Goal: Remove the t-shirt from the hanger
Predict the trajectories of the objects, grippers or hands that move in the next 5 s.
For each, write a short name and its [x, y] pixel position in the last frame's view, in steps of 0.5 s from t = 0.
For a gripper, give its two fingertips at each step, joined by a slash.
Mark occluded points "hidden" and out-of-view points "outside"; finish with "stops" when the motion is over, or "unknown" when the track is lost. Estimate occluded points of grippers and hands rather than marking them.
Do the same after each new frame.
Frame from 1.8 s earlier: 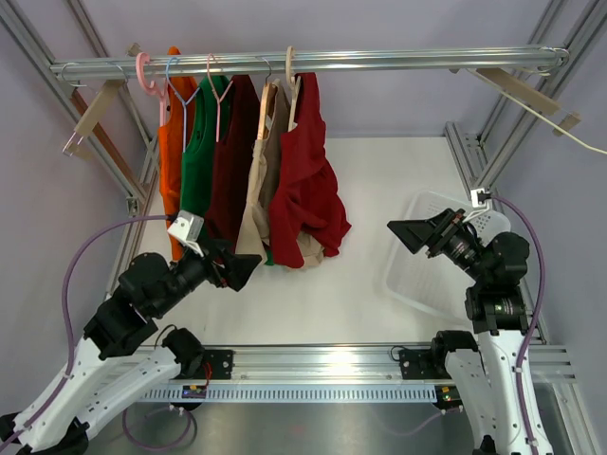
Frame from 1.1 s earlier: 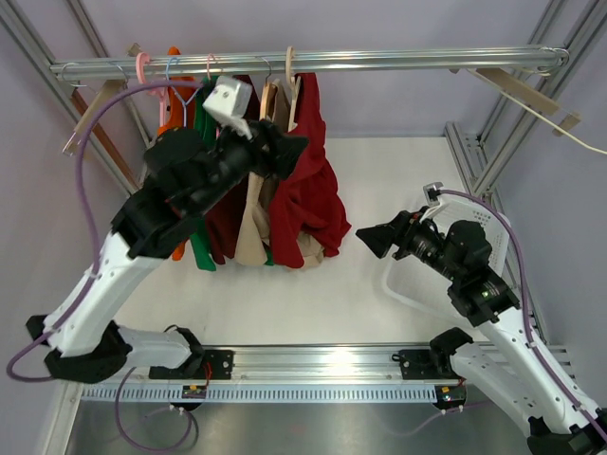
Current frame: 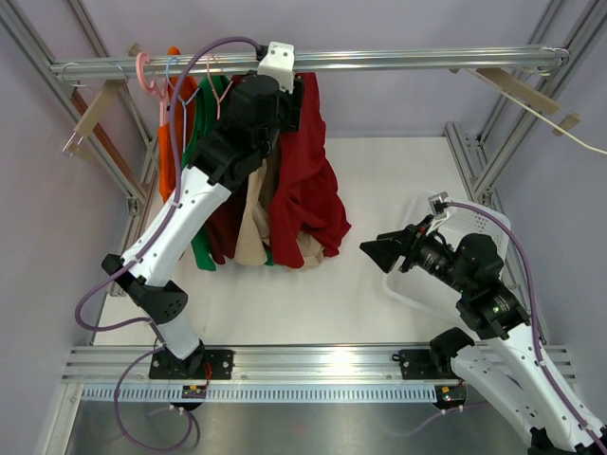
red t-shirt: [307, 188] [307, 188] [306, 180] [306, 177] [304, 182] [315, 184] [320, 179] [311, 171] [306, 157] [297, 215] [306, 238]
beige plastic hanger: hidden hidden [300, 116] [301, 116] [298, 127] [304, 149] [300, 157] [283, 151] [247, 136] [227, 212] [238, 241]
maroon t-shirt: [237, 175] [237, 175] [237, 175] [237, 175] [237, 175] [237, 175] [237, 175] [237, 175] [237, 175] [249, 184] [255, 188]
robot's left gripper: [272, 100]/[294, 104] [287, 105]/[303, 109] [295, 106]/[295, 106] [300, 105]/[300, 105] [290, 117]/[291, 117] [304, 144]/[305, 144] [304, 147]/[304, 147] [282, 137]/[283, 137] [226, 104]/[227, 104] [213, 195]/[213, 195] [241, 237]/[241, 237]
robot's right gripper: [362, 244]/[378, 236] [360, 244]/[376, 237] [360, 244]/[376, 237] [360, 245]/[377, 237] [354, 248]/[373, 239] [305, 281]/[324, 259] [257, 289]/[287, 261] [277, 281]/[277, 281] [283, 345]/[283, 345] [342, 238]/[342, 238] [359, 211]/[366, 208]

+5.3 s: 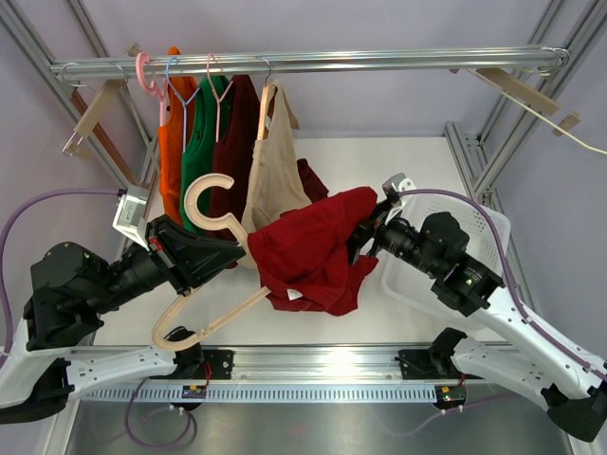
red t-shirt: [313, 251] [361, 194] [408, 138] [437, 177] [432, 251] [435, 265] [443, 265] stops
beige plastic hanger: [247, 258] [239, 255] [231, 251] [241, 246] [271, 231] [306, 196] [342, 160] [365, 126] [366, 114] stops
robot's left gripper: [245, 248]/[245, 248] [237, 243]/[238, 243] [212, 241]/[212, 241] [229, 236]/[229, 236] [267, 219]/[268, 220] [310, 187]/[310, 187] [344, 144]/[345, 144] [371, 113]/[372, 113] [374, 99]/[375, 100] [382, 95]/[382, 95] [369, 96]/[370, 96]
robot's right gripper: [328, 234]/[352, 212] [351, 223]/[351, 223] [437, 75]/[437, 75] [475, 117]/[475, 117] [475, 238]/[475, 238] [462, 246]/[482, 267] [488, 216]/[495, 222] [438, 229]/[448, 231] [423, 229]/[437, 230] [418, 229]/[431, 229] [415, 229]/[428, 229]

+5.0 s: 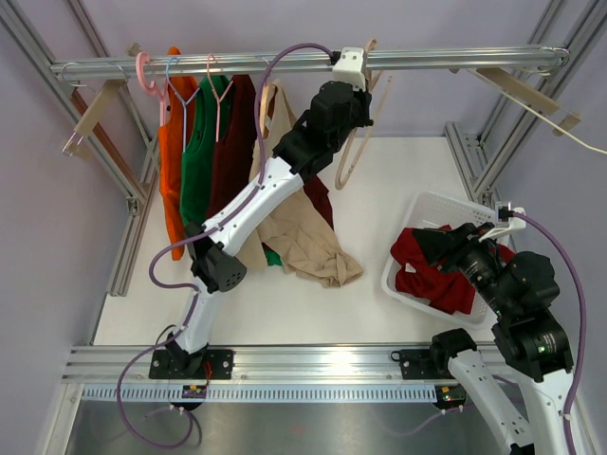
beige t-shirt: [288, 208] [288, 208] [288, 208] [290, 207] [290, 205] [287, 202] [285, 197] [283, 204] [281, 210] [276, 214] [269, 222]
wooden hanger: [263, 128] [263, 128] [263, 128] [264, 128] [264, 128] [264, 127] [260, 126] [255, 140] [250, 154] [243, 163] [225, 166]
robot's left gripper: [366, 97]/[367, 97] [351, 106]/[379, 111] [276, 99]/[303, 102] [261, 116]/[281, 117] [263, 117]/[266, 118] [264, 116]/[268, 116] [260, 113]/[264, 113] [245, 147]/[249, 147] [252, 166]/[256, 166] [233, 154]/[236, 154] [210, 126]/[214, 127]
robot's right gripper: [415, 229]/[428, 229] [413, 230]/[427, 229] [401, 225]/[414, 224] [396, 227]/[407, 225] [394, 227]/[406, 225] [391, 224]/[403, 222] [389, 224]/[400, 221] [332, 260]/[344, 249] [225, 309]/[253, 277] [234, 293]/[236, 291] [241, 344]/[241, 344]

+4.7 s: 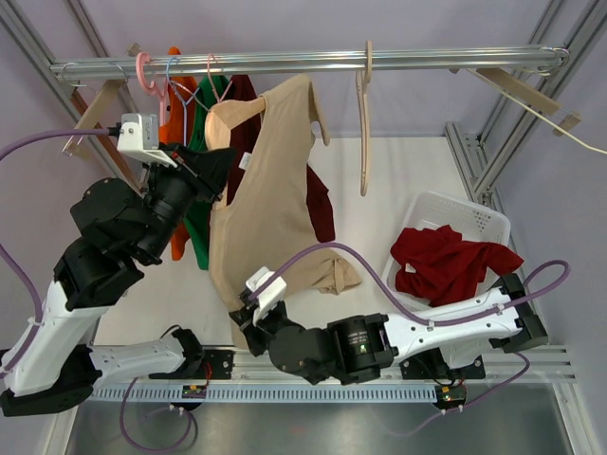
beige t-shirt: [270, 212] [278, 229] [298, 246] [311, 268] [317, 255] [414, 218] [464, 176] [447, 230] [446, 249] [448, 254] [449, 254]
wooden hanger: [237, 161] [213, 191] [183, 251] [170, 276] [173, 271] [179, 252] [190, 244] [208, 243] [230, 221] [255, 183] [278, 148]
robot's left gripper: [227, 148]/[230, 148] [173, 155]/[176, 155] [161, 240]/[163, 242] [159, 264]/[160, 267] [157, 265]/[158, 268] [158, 245]/[160, 247] [177, 232]/[180, 235] [201, 230]/[203, 233] [227, 209]/[230, 210] [261, 166]/[264, 167] [304, 120]/[307, 121]
robot's right gripper: [234, 310]/[234, 310] [271, 335]/[271, 335] [319, 231]/[319, 231] [294, 260]/[317, 234] [305, 238]/[305, 238] [437, 167]/[437, 167] [506, 100]/[506, 100] [466, 227]/[466, 227] [445, 251]/[464, 276] [488, 238]/[509, 261] [449, 241]/[473, 254]

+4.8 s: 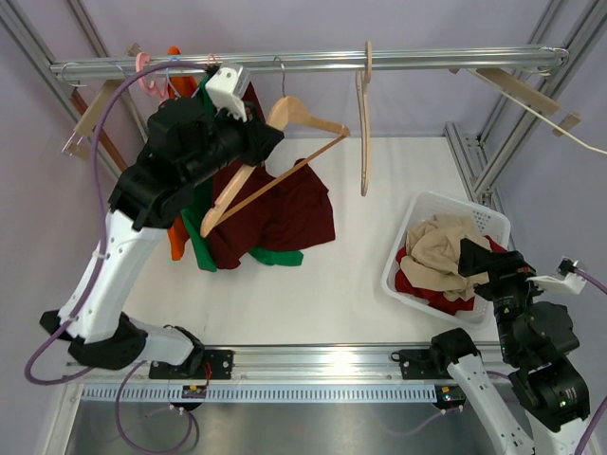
beige plastic hanger: [365, 114] [362, 113] [358, 112] [354, 111] [345, 113] [344, 112] [341, 113] [336, 114] stops
wooden hanger: [272, 154] [284, 142] [296, 131] [307, 120] [302, 122] [299, 126] [297, 129] [296, 132] stops
robot's left gripper: [279, 132]/[282, 134] [319, 119]/[322, 120] [317, 113]/[321, 114] [309, 103]/[312, 104] [305, 109]/[308, 110] [299, 111]/[302, 112] [297, 118]/[302, 119] [282, 122]/[303, 126] [192, 119]/[221, 119] [219, 126]/[230, 126] [221, 121]/[221, 121]
robot's right gripper: [467, 239]/[490, 257] [440, 239]/[465, 249] [436, 239]/[461, 248] [436, 239]/[461, 248] [437, 239]/[461, 248] [437, 240]/[461, 248] [435, 241]/[460, 248] [432, 240]/[456, 246] [406, 238]/[427, 238] [389, 243]/[407, 239] [377, 244]/[392, 238]

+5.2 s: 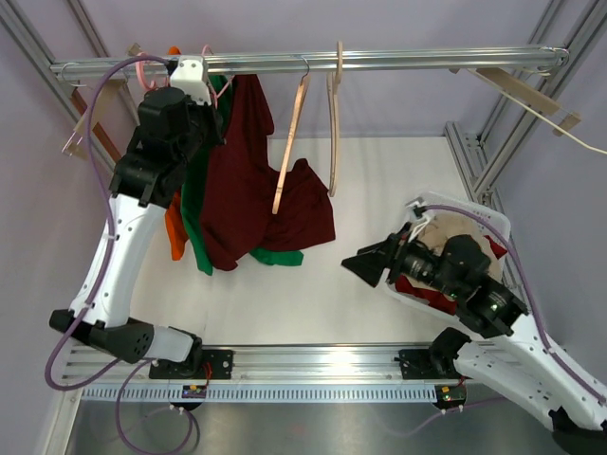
maroon t-shirt: [256, 190] [240, 205] [224, 220] [212, 230] [220, 234] [223, 244] [195, 208] [129, 230] [166, 215] [198, 216] [188, 231]
thin pink hanger: [217, 100] [189, 124] [160, 147] [140, 161] [152, 165] [164, 148] [101, 219] [70, 205] [108, 166] [143, 153] [103, 252]
robot's left gripper: [218, 117]/[218, 117] [199, 161]/[199, 161] [150, 167]/[150, 167] [152, 172]/[153, 172] [164, 171]/[164, 171] [163, 147]/[163, 147] [120, 225]/[120, 225] [72, 211]/[72, 211] [83, 145]/[83, 145] [146, 136]/[146, 136] [91, 241]/[91, 241]
robot's right gripper: [343, 260]/[358, 251] [265, 303]/[287, 276] [194, 345]/[221, 303] [168, 345]/[200, 306] [187, 312]/[188, 311] [220, 368]/[220, 368] [266, 314]/[266, 314] [216, 372]/[216, 372] [212, 372]/[212, 372] [218, 397]/[218, 397] [283, 296]/[283, 296]

